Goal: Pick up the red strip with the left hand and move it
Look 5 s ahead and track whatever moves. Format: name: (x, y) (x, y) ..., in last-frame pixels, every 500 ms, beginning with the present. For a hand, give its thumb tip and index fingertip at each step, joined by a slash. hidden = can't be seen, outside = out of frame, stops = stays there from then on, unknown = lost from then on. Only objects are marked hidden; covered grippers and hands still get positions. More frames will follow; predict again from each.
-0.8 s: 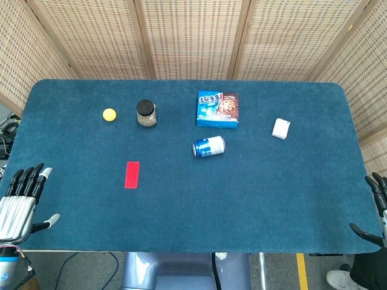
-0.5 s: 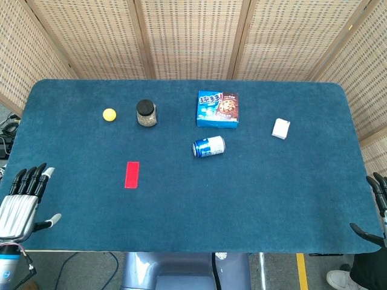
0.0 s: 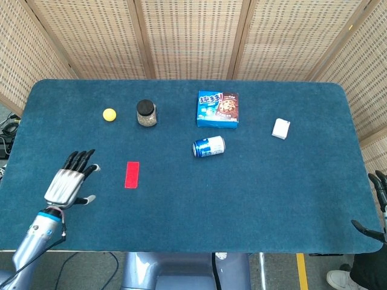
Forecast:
left robot hand: (95, 196)/(99, 169) (109, 193)/(113, 172) (121, 190)/(124, 174) (128, 189)/(131, 173) (129, 188)/(131, 173) (125, 188)/(128, 174) (123, 188)/(126, 174) (126, 188)/(129, 176) (127, 185)/(129, 177) (128, 183)/(129, 179) (131, 175)/(131, 171)

